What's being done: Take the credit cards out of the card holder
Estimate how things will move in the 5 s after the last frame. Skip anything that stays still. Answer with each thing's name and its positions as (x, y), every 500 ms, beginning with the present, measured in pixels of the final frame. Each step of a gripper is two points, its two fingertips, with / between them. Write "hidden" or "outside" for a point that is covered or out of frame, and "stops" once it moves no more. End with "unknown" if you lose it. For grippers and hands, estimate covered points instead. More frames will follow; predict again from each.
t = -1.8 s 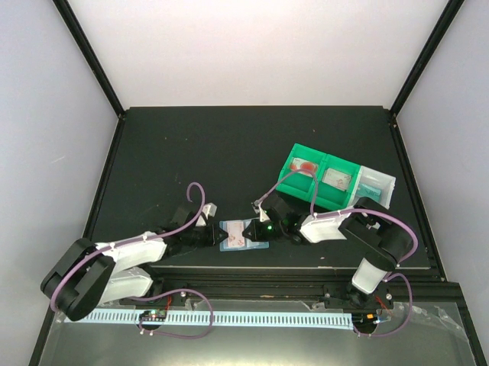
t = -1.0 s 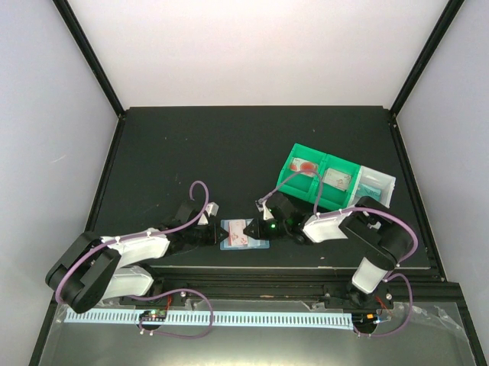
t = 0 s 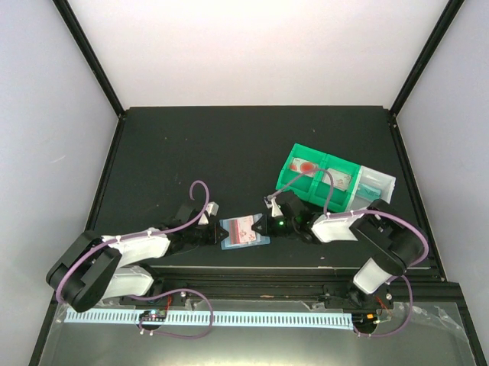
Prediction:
white card with pink floral pattern: (246, 229) (256, 222) (259, 225) (254, 233) (253, 232) (252, 231) (245, 219) (237, 207) (234, 201) (243, 197) (252, 192)
robot's left gripper: (226, 234)/(227, 234) (222, 234)/(230, 233) (225, 224)/(239, 226) (234, 226)/(241, 230) (240, 228)/(241, 229) (241, 228)/(241, 228) (234, 216)/(234, 216) (223, 204)/(223, 204) (220, 204)/(220, 204) (218, 207)/(219, 202) (215, 213)/(223, 204)
robot's right gripper: (253, 227)/(253, 227) (265, 220)/(265, 220) (266, 224)/(266, 224) (261, 231)/(261, 231) (260, 232)/(260, 232) (260, 228)/(262, 226) (259, 222)/(264, 225) (248, 211)/(251, 215) (241, 212)/(242, 213) (240, 212)/(240, 212) (252, 204)/(252, 204)

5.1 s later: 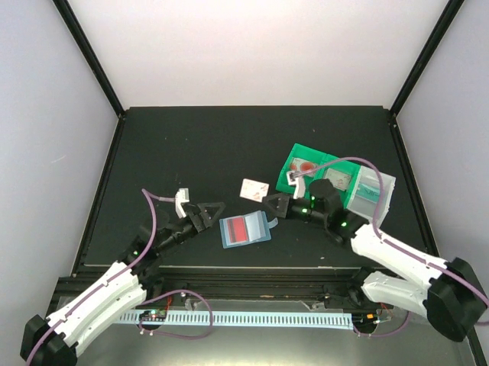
white card with pink floral pattern: (254, 191) (305, 177) (337, 171) (336, 176) stops
robot's left gripper: (214, 212)/(224, 205) (212, 217)/(224, 212) (211, 219)/(225, 215) (212, 222)/(227, 217) (211, 220)/(226, 215) (211, 220)/(226, 215) (211, 220)/(225, 215) (209, 222)/(225, 216) (211, 227)/(228, 222) (216, 230)/(232, 225) (210, 218)/(227, 216)
robot's right gripper: (263, 200)/(263, 200) (313, 185)/(313, 185) (341, 177)/(341, 177) (339, 177)/(339, 177) (333, 177)/(333, 177) (335, 177)/(336, 177) (337, 176)/(341, 178) (340, 176)/(346, 179) (330, 177)/(337, 181) (312, 197)/(319, 199) (280, 205)/(286, 206)

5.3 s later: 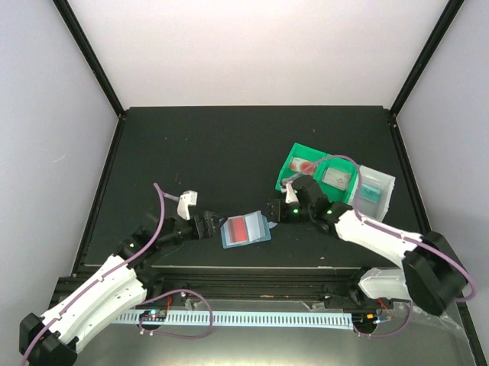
blue card holder: (245, 230) (245, 230) (245, 230) (244, 230) (242, 231) (240, 231) (239, 231) (239, 232) (238, 232) stops
robot's left gripper: (209, 220)/(226, 217) (206, 228)/(223, 224) (207, 229)/(223, 224) (209, 230)/(224, 224) (215, 225)/(229, 219) (217, 225)/(231, 218) (218, 228)/(233, 221) (217, 229)/(233, 223) (218, 229)/(233, 222) (219, 226)/(234, 220) (214, 228)/(232, 221)
robot's right gripper: (262, 212)/(268, 212) (235, 217)/(243, 216) (239, 224)/(247, 223) (242, 226)/(244, 225) (241, 227)/(241, 227) (239, 227)/(240, 227) (239, 227)/(239, 227) (237, 227)/(238, 228) (237, 228)/(237, 228) stops

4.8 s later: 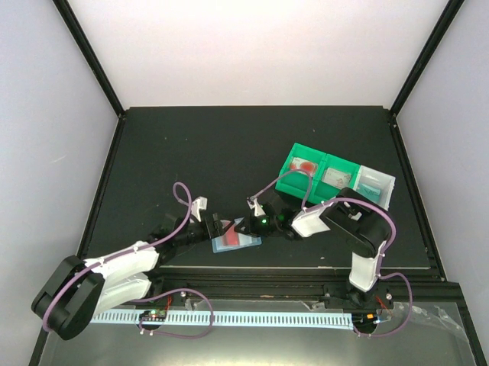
white card with red circles: (230, 233) (228, 235) (227, 235) (227, 234) (228, 234) (230, 233) (232, 233) (236, 233) (239, 233) (242, 233) (245, 234)
robot's left gripper: (218, 227)/(234, 221) (213, 226)/(231, 219) (216, 229)/(234, 221) (214, 228)/(232, 221) (217, 229)/(234, 223) (223, 229)/(238, 222) (226, 230)/(240, 223) (230, 230)/(244, 222) (238, 224)/(251, 217) (235, 225)/(249, 219) (226, 229)/(240, 225)
robot's right gripper: (235, 230)/(236, 230) (234, 231)/(234, 231) (234, 231)/(234, 231) (234, 231)/(234, 231) (234, 231)/(234, 231) (234, 230)/(236, 231) (238, 228)/(244, 230) (252, 227)/(260, 227) (258, 223)/(267, 224) (256, 221)/(264, 221) (249, 228)/(253, 228)

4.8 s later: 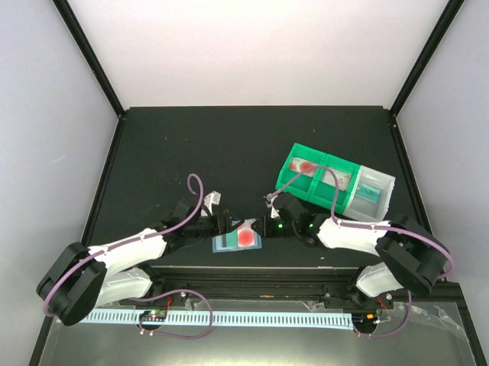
white card with red circles: (245, 234) (245, 234) (244, 234) (244, 234) (242, 233) (235, 231) (229, 222) (227, 215) (227, 216) (229, 232) (231, 241)
robot's left gripper: (229, 225)/(243, 220) (227, 231)/(238, 228) (232, 232)/(240, 228) (237, 234)/(238, 233) (237, 233)/(237, 233) (229, 232)/(230, 232) (222, 221)/(223, 221) (221, 215)/(221, 215) (219, 216)/(221, 215) (220, 225)/(224, 224) (227, 233)/(227, 234)
robot's right gripper: (252, 226)/(255, 226) (251, 230)/(253, 230) (252, 232)/(253, 232) (253, 232)/(253, 232) (253, 232)/(253, 232) (253, 232)/(254, 232) (246, 228)/(251, 228) (236, 220)/(242, 222) (236, 220)/(236, 220) (241, 237)/(241, 237) (246, 246)/(247, 245)

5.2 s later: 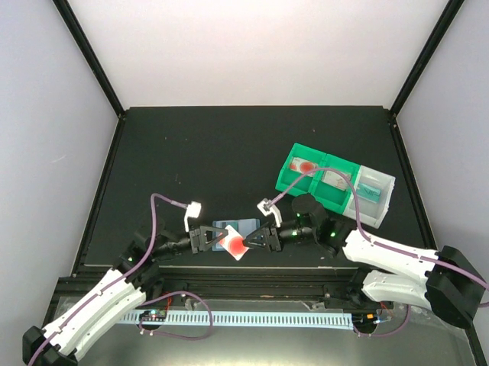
white card with red circles: (232, 242) (229, 225) (227, 218) (226, 215) (240, 206) (271, 189) (294, 176) (301, 166) stops
robot's left gripper: (227, 231)/(227, 231) (219, 214)/(219, 214) (215, 208)/(215, 208) (213, 207)/(213, 207) (208, 212)/(215, 209) (207, 217)/(219, 216) (207, 219)/(223, 219) (205, 221)/(223, 222) stops
robot's right gripper: (243, 243)/(247, 239) (238, 227)/(240, 228) (233, 224)/(233, 225) (233, 223)/(233, 223) (244, 217)/(244, 217) (280, 198)/(280, 198) (299, 183)/(299, 183) (303, 168)/(303, 168) (303, 164)/(303, 164) (304, 164)/(306, 165) (308, 162)/(312, 164)

